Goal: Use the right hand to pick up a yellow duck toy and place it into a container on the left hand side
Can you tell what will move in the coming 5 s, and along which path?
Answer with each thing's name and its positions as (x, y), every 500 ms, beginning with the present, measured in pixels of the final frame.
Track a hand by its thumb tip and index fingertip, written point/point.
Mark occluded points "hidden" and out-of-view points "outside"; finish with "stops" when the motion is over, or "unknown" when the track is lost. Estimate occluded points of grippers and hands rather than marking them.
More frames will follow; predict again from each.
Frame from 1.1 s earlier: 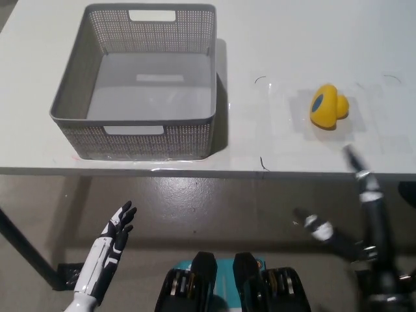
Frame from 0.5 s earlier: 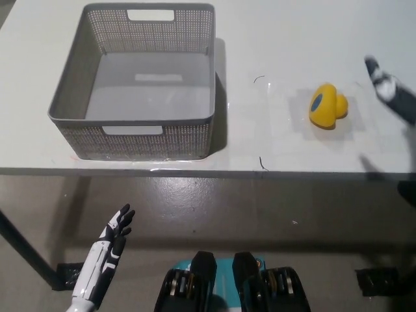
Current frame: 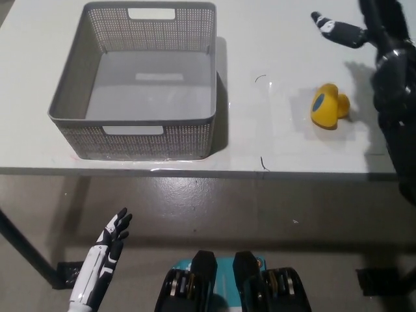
yellow rubber duck: (330, 106) (330, 106) (330, 106) (330, 106) (329, 105) (326, 107) (321, 110) (314, 104) (299, 69) (262, 3) hidden
left robot hand: (119, 240)/(125, 208) (106, 248)/(112, 211) (102, 247)/(107, 211) (101, 245)/(106, 209) (96, 242)/(100, 205) (86, 238)/(90, 201) (76, 234)/(80, 196) (67, 232)/(71, 193) (60, 230)/(64, 191) (60, 231)/(64, 192) (69, 233)/(73, 193)
right robot hand: (313, 14)/(354, 0) (326, 45)/(352, 10) (318, 84)/(351, 47) (311, 101)/(340, 66) (304, 117)/(332, 83) (300, 123)/(323, 85) (299, 122)/(316, 84) (296, 99)/(311, 66) (283, 60)/(298, 42) (248, 0)/(263, 0) outside

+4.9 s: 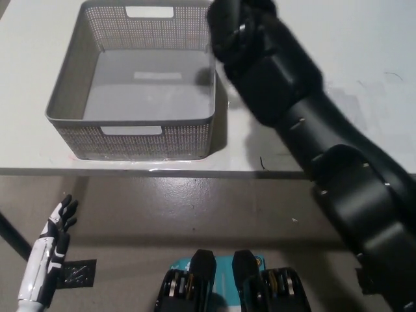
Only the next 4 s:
yellow rubber duck: hidden (154, 58) (156, 112) stops
left robot hand: (66, 234)/(70, 194) (81, 228)/(86, 189) (83, 228)/(88, 188) (84, 229)/(88, 190) (84, 229)/(89, 190) (85, 228)/(90, 191) (86, 231)/(90, 195) (87, 238)/(91, 203) (88, 242)/(92, 208)
right robot hand: outside (111, 9)/(143, 0) (110, 0)/(156, 0) outside (269, 36)/(333, 6) (292, 137)/(339, 70) (245, 225)/(274, 171) (222, 251)/(248, 198) (224, 249)/(251, 196)

